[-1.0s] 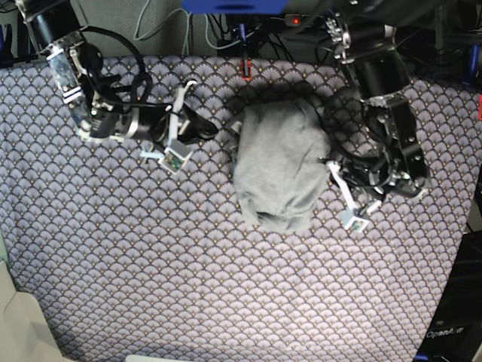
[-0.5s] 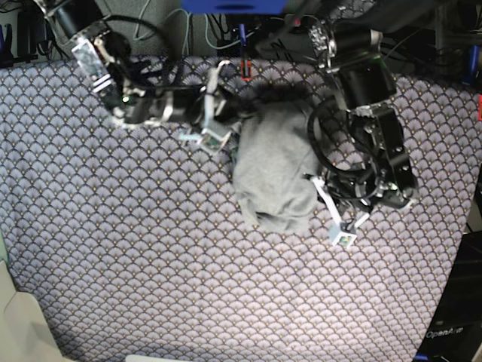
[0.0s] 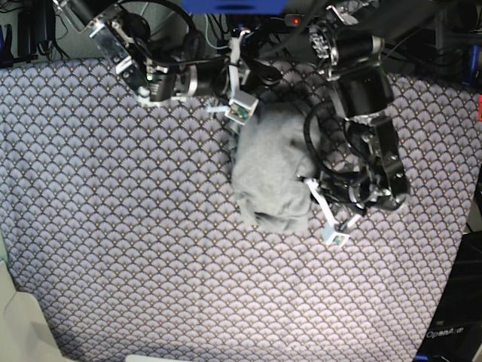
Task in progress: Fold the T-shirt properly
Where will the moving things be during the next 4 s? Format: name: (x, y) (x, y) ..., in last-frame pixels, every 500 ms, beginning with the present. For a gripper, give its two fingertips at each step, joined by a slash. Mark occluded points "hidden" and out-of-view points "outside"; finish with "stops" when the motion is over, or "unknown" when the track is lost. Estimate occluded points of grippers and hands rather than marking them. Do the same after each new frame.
robot's left gripper: (307, 192)/(307, 192) (363, 186)/(362, 186) (382, 160)/(382, 160) (424, 141)/(423, 141) (421, 91)/(421, 91) (393, 45)/(392, 44) (322, 4)/(322, 4) outside (315, 7)/(315, 8)
robot's right gripper: (278, 75)/(277, 77) (248, 81)/(246, 84) (209, 107)/(207, 110) (119, 107)/(117, 108) (75, 72)/(72, 73) (88, 22)/(86, 23) (113, 4)/(111, 4) (133, 0)/(132, 0) (126, 2)/(124, 3)

